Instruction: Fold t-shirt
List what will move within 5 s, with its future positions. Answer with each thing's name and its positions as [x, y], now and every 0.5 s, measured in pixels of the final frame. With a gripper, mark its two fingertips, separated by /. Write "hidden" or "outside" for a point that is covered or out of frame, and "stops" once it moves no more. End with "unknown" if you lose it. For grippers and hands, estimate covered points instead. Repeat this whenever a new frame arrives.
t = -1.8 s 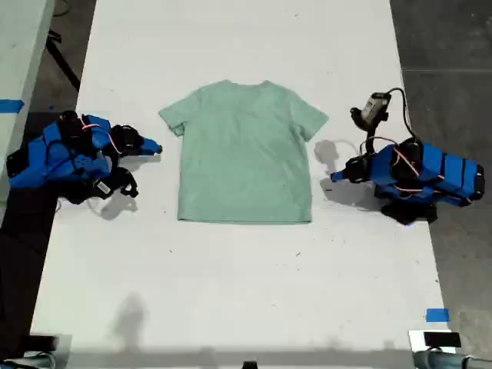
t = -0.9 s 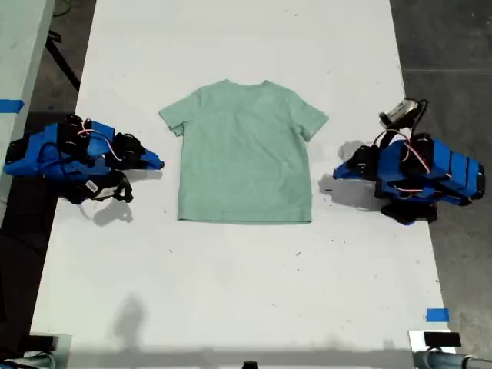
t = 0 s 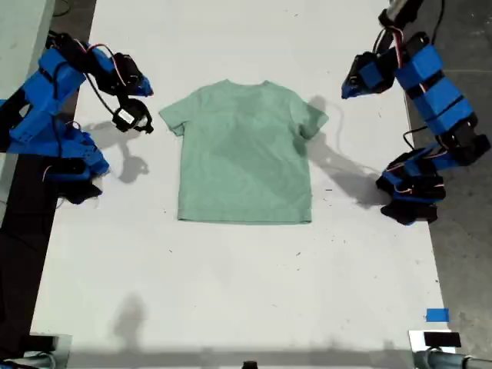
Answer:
mint green t-shirt: [244, 151] [244, 151] [244, 151] [250, 149] [254, 148] [251, 149] [248, 151] [248, 151] [248, 151] [248, 151] [244, 149]
robot's left gripper: [148, 93]/[149, 93] [146, 87]/[166, 82] [149, 86]/[169, 82] [150, 88]/[170, 84] [149, 90]/[169, 86] [152, 91]/[172, 87] [154, 93]/[173, 89] [159, 95]/[178, 92] [173, 102]/[192, 100] [178, 105]/[196, 103] [177, 96]/[177, 96]
robot's right gripper: [348, 94]/[348, 93] [346, 93]/[325, 87] [338, 110]/[318, 108] [334, 115]/[328, 115] [331, 103]/[330, 103] [286, 94]/[285, 94] [264, 114]/[264, 113] [288, 80]/[275, 78] [303, 89]/[294, 89] [311, 94]/[303, 94] [317, 96]/[310, 95]

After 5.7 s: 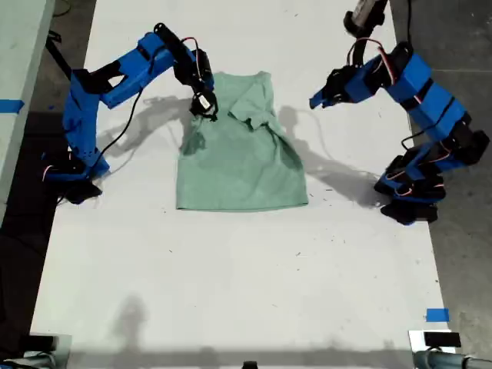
mint green t-shirt: [239, 148] [239, 148] [240, 148] [240, 149] [242, 150] [244, 151] [240, 155] [234, 158] [234, 158] [233, 159] [227, 160]
robot's left gripper: [208, 86]/[209, 86] [233, 74]/[250, 71] [195, 86]/[211, 86] [173, 161]/[187, 165] [178, 166]/[191, 170] [178, 165]/[191, 169] [178, 165]/[191, 169] [178, 166]/[191, 169] [170, 189]/[184, 192] [164, 197]/[179, 199] [165, 199]/[167, 200]
robot's right gripper: [324, 102]/[317, 101] [332, 110]/[324, 109] [334, 131]/[327, 131] [325, 172]/[308, 174] [315, 181]/[300, 183] [316, 185]/[316, 185] [285, 187]/[285, 188] [259, 195]/[241, 201] [284, 169]/[268, 173] stops

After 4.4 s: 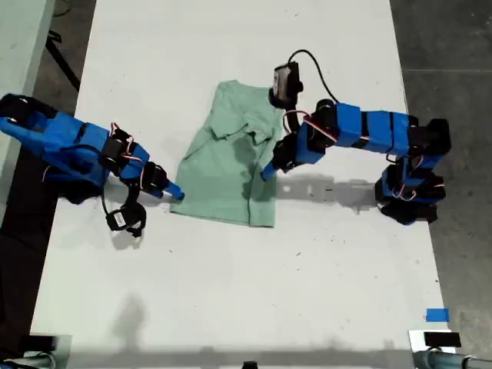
mint green t-shirt: [234, 158] [229, 160] [223, 164] [229, 169] stops
robot's left gripper: [163, 198]/[177, 200] [166, 200]/[172, 201] [160, 192]/[160, 192] [194, 219]/[195, 220] [210, 210]/[225, 221] [170, 180]/[173, 181] [175, 205]/[190, 210] [187, 219]/[204, 226] [192, 228]/[205, 232] [192, 224]/[192, 225] [198, 229]/[199, 229]
robot's right gripper: [284, 169]/[269, 173] [285, 170]/[270, 174] [284, 169]/[269, 173] [288, 171]/[273, 174] [289, 174]/[274, 177] [303, 175]/[299, 176] [299, 196]/[282, 201] [282, 209]/[264, 215] [266, 222]/[256, 226] [268, 220]/[266, 221] [266, 214]/[264, 215]

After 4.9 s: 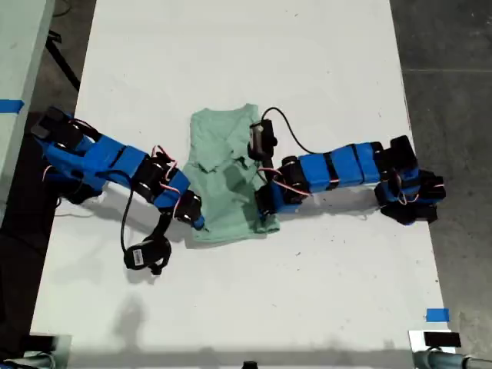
mint green t-shirt: [229, 176] [229, 161] [228, 147] stops
robot's left gripper: [197, 227]/[197, 228] [207, 196]/[207, 196] [208, 139]/[209, 139] [205, 108]/[222, 106] [156, 74]/[169, 66] [141, 108]/[141, 108] [156, 155]/[156, 155] [156, 157]/[156, 157] stops
robot's right gripper: [268, 214]/[266, 215] [258, 192]/[256, 192] [256, 139]/[254, 139] [260, 120]/[239, 119] [305, 78]/[291, 74] [347, 131]/[347, 131] [317, 170]/[317, 170] [262, 176]/[262, 176] [234, 169]/[234, 169] [234, 114]/[234, 114] [259, 79]/[259, 79]

